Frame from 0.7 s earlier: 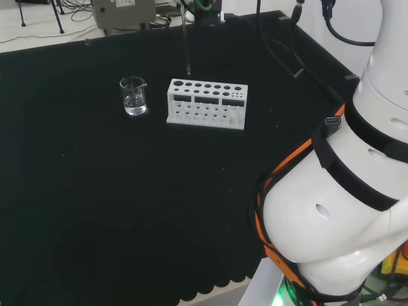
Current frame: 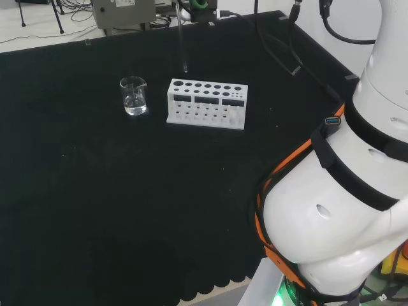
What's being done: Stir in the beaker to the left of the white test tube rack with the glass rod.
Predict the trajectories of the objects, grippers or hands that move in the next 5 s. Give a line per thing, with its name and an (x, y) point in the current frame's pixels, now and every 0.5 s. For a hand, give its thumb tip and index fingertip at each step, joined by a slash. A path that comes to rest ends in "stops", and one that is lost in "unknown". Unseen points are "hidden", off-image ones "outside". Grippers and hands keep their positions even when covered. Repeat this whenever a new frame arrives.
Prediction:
glass rod: (181, 31) (165, 28) (147, 20) (135, 22) (131, 32) (127, 30) (126, 34) (125, 39) (128, 48) (130, 57) (125, 62)
robot hand: outside outside outside outside (130, 2)/(123, 2) (125, 1)/(118, 1) (123, 3)/(116, 4) (121, 5)/(114, 7) (124, 15)/(117, 17) (126, 24)/(118, 26) (120, 30)/(113, 31)

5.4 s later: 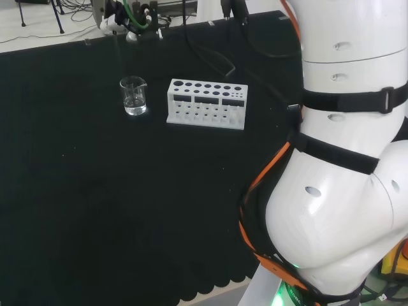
glass rod: (120, 60) (129, 60) (127, 63) (123, 68) (122, 67) (133, 67) (135, 72) (125, 69) (124, 65) (132, 65) (138, 64)
robot hand: (115, 28)/(108, 30) (125, 28)/(118, 30) (123, 32)/(116, 34) (118, 37)/(111, 40) (117, 36)/(111, 39) (129, 35)/(122, 39) (132, 41)/(126, 44) (120, 37)/(114, 41) (119, 33)/(113, 36) (128, 32)/(121, 35) (135, 32)/(129, 35)

